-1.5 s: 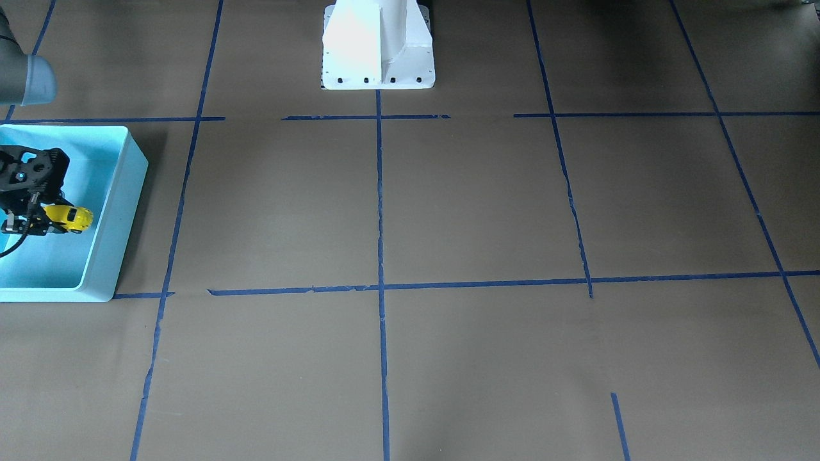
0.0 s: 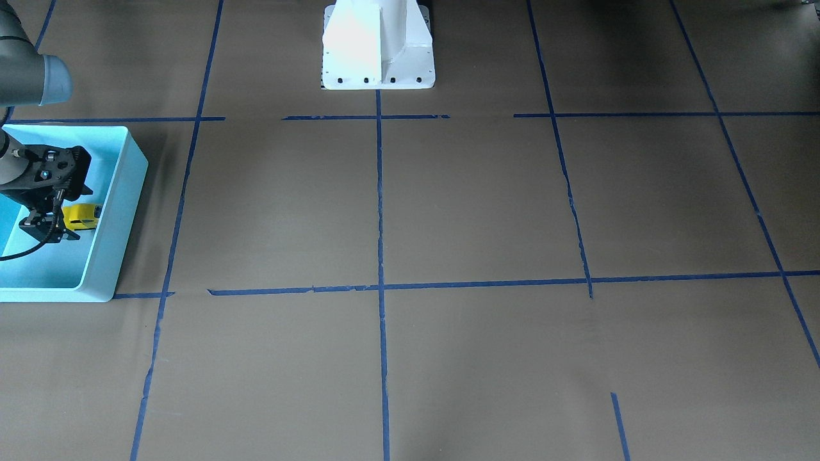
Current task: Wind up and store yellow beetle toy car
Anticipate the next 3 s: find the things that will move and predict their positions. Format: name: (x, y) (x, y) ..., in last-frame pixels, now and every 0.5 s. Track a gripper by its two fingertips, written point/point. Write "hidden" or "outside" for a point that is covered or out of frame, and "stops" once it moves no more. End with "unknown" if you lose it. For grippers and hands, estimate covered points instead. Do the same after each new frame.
robot's right gripper: (94, 196)/(82, 237) (54, 184)/(33, 228) outside outside outside outside outside

